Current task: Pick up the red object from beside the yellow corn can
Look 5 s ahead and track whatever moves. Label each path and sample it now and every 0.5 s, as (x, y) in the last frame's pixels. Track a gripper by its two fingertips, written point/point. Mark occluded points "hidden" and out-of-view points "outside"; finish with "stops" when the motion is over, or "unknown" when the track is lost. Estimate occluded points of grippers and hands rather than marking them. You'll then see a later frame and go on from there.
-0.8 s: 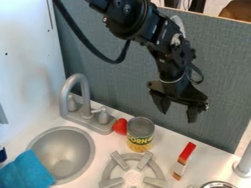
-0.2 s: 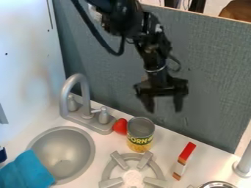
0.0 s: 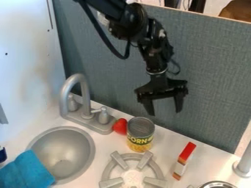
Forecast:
red toy strawberry: (121, 126) (121, 126) (121, 126) (121, 126) (121, 126) (121, 126) (121, 126) (122, 126) (123, 125) (123, 125) (125, 122)
black robot gripper: (153, 116)/(178, 113) (145, 118)/(167, 112) (136, 118)/(154, 108) (127, 114)/(142, 102) (127, 117)/(141, 106) (125, 120)/(138, 110) (124, 124)/(136, 115) (121, 128)/(133, 118) (118, 131)/(130, 120) (118, 132)/(129, 122) (119, 128)/(131, 118)

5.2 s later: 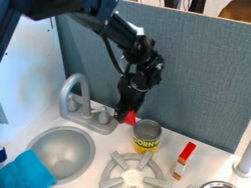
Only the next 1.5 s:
red toy strawberry: (128, 117) (142, 115) (164, 130) (175, 135)
black robot gripper: (121, 123)/(133, 114) (134, 121)/(148, 112) (156, 133)/(171, 125) (167, 137)/(182, 131)

